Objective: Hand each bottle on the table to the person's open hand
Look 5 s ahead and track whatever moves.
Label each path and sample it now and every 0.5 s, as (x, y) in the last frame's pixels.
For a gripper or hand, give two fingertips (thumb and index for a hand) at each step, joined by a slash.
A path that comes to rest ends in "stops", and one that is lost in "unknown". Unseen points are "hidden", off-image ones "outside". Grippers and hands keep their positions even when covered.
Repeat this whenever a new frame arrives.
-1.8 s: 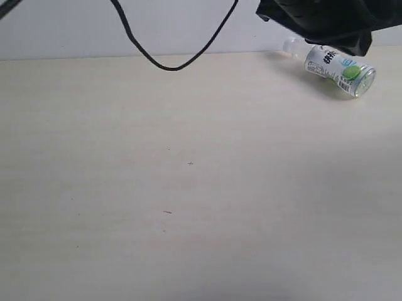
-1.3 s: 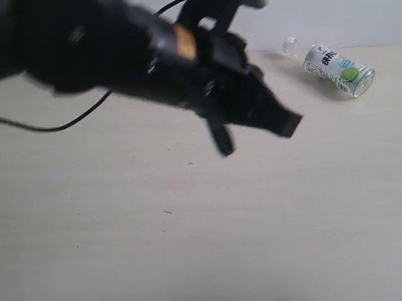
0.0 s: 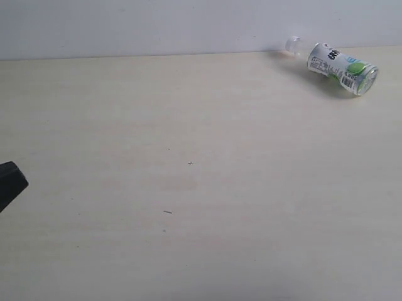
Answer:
right gripper: outside outside outside outside outside outside outside (325, 23)/(340, 28) (322, 46)/(339, 43) (318, 69)/(337, 58) (314, 79)/(332, 69)
person's hand: outside outside outside (375, 71)/(345, 84) (367, 80)/(337, 92) (364, 80)/(334, 91) (361, 82)/(332, 92) (359, 87)/(329, 97) (357, 87)/(327, 98) (355, 87)/(325, 98) (353, 87)/(323, 97)

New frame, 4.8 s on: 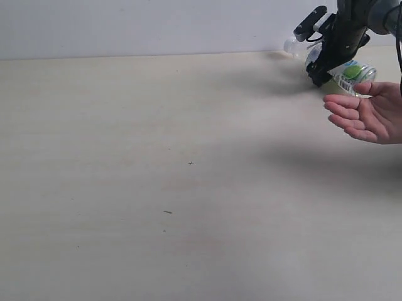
clear bottle with lime label: (334, 68) (341, 56) (360, 26) (374, 2) hidden (393, 51) (381, 100) (376, 100) (375, 102) (374, 104) (380, 108)
right gripper: (316, 83)/(337, 66) (313, 78)/(330, 71) outside outside outside outside (353, 76)/(364, 104) (347, 75)/(357, 103) (347, 75)/(354, 103) (347, 74)/(351, 102) outside
person's hand: (354, 87)/(323, 98) (352, 87)/(322, 97) (351, 88)/(320, 97) (349, 88)/(319, 97) (349, 86)/(320, 95) (357, 87)/(328, 96) (364, 87)/(335, 97) (369, 86)/(334, 95) (380, 87)/(335, 95) (391, 88)/(335, 95) (396, 93)/(352, 103)

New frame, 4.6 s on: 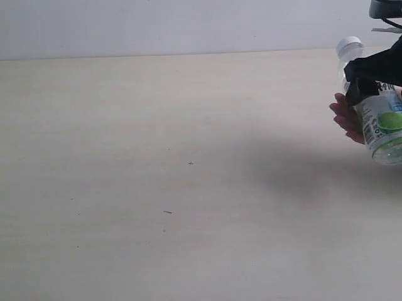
clear bottle with lime label: (374, 105) (382, 109) (387, 111) hidden hidden hidden hidden hidden hidden hidden hidden
person's hand: (393, 88)/(335, 95) (397, 94)/(357, 104) (400, 97)/(369, 110) outside outside outside outside outside outside outside outside

